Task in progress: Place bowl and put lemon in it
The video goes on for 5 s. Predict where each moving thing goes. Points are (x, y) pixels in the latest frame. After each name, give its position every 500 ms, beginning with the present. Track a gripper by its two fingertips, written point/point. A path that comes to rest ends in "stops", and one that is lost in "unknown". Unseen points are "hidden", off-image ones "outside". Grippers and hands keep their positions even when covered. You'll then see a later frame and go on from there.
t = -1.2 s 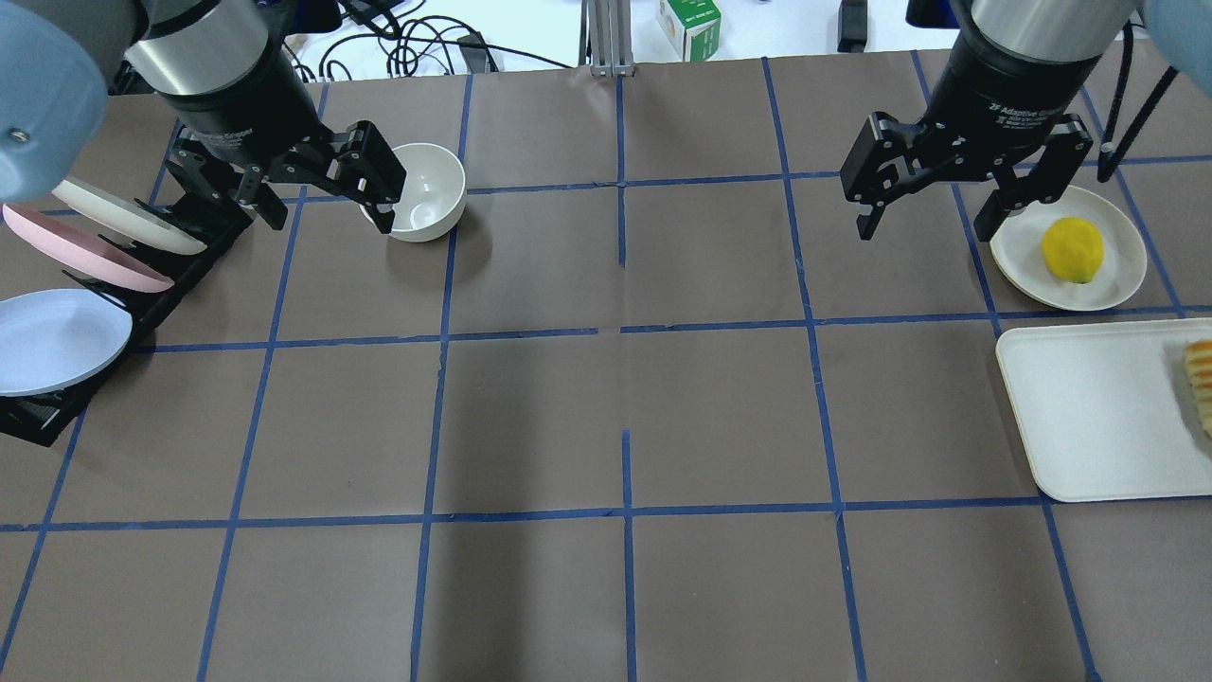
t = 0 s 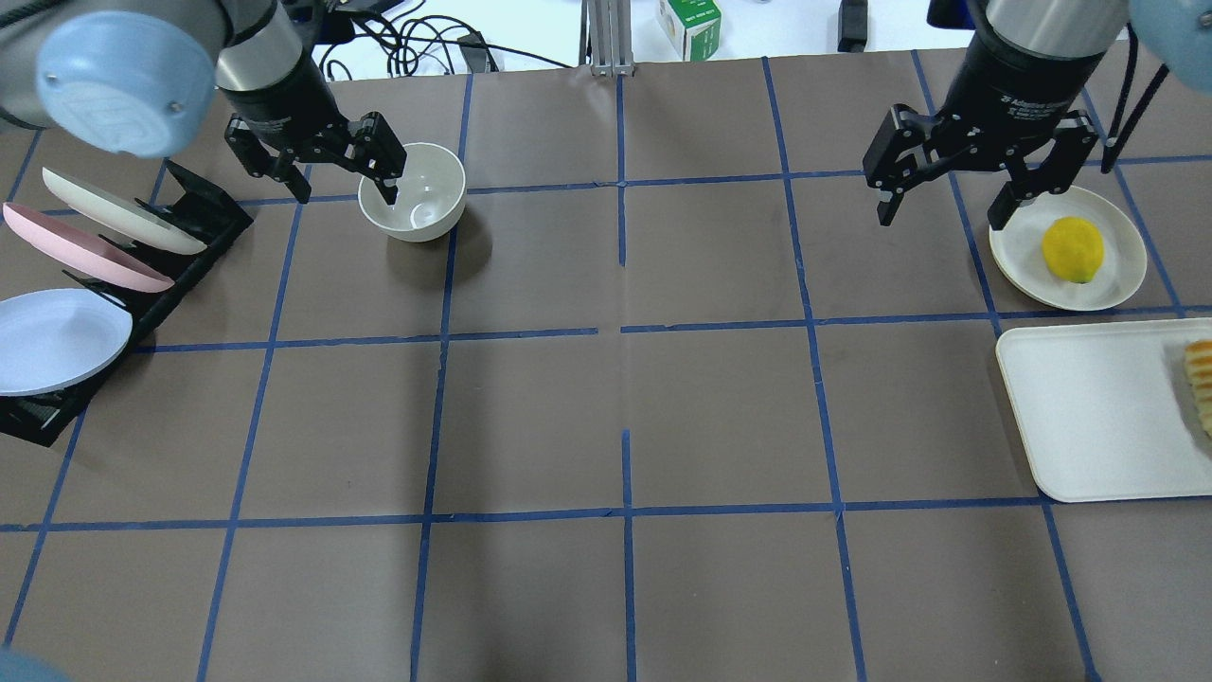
white bowl: (413, 191) (413, 191) (413, 191) (413, 192) (413, 204) (459, 215) (546, 267) (590, 302) (600, 301) (608, 300) (612, 303)
yellow lemon: (1072, 248) (1072, 248) (1072, 248) (1072, 248) (1072, 248) (1076, 250) (1082, 235) (1025, 209) (941, 204) (858, 202) (793, 212)
robot's left gripper: (312, 197)/(390, 198) (315, 191)/(378, 190) (339, 205)/(395, 203) (365, 216)/(385, 215) (370, 210)/(370, 210) (395, 214)/(395, 214) (498, 274)/(498, 274) (538, 310)/(538, 310) (542, 305)/(542, 305) (559, 311)/(559, 311) (533, 299)/(570, 293)
robot's right gripper: (889, 221)/(991, 225) (1004, 194)/(1097, 199) (1022, 192)/(1104, 188) (1060, 217)/(1132, 204) (1050, 238)/(1117, 227) (1048, 246)/(1106, 238) (1061, 232)/(1108, 229) (999, 202)/(1050, 204) (892, 193)/(945, 195) (824, 199)/(877, 200) (770, 207)/(822, 210)

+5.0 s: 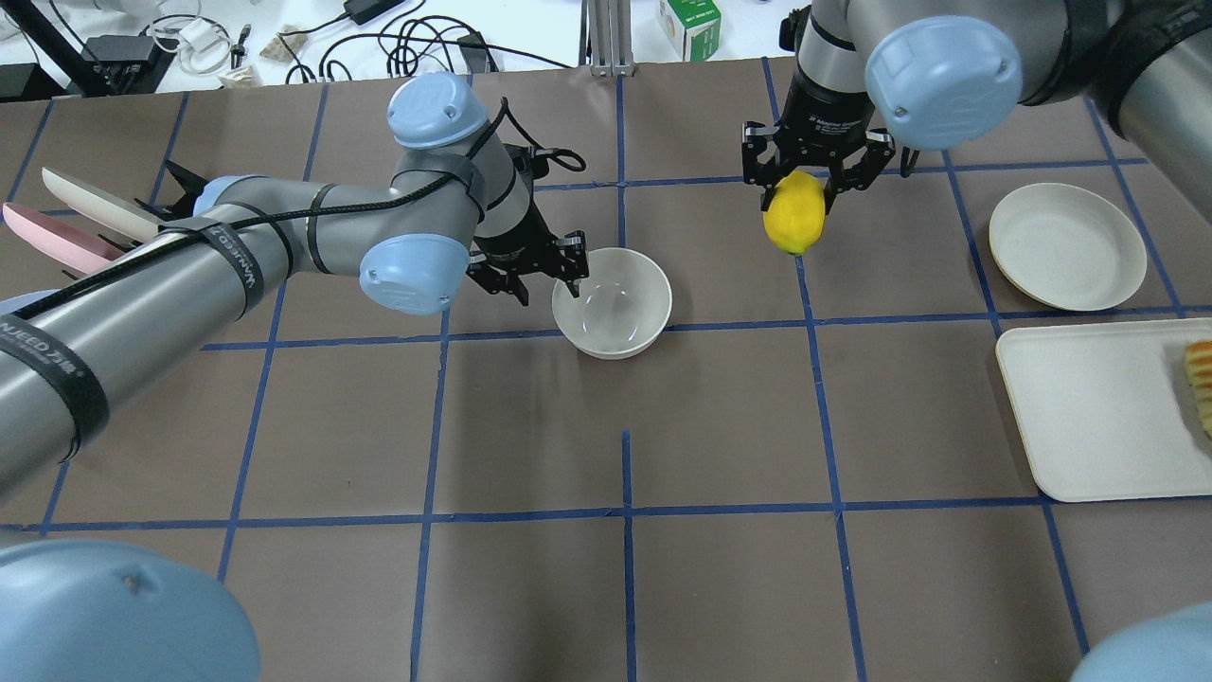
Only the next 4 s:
yellow lemon: (793, 212) (731, 221) (643, 253) (611, 285) (611, 299) (613, 306) stops
robot's left gripper: (533, 299)/(570, 293) (412, 253)/(484, 248) (300, 239)/(385, 241) (262, 236)/(356, 235) stops
robot's right gripper: (770, 207)/(822, 210) (708, 213)/(759, 219) (614, 244)/(661, 252) (593, 285)/(637, 291) (595, 303)/(638, 309) (599, 310)/(641, 316) (602, 273)/(672, 284) (743, 206)/(826, 225) (852, 223)/(955, 230)

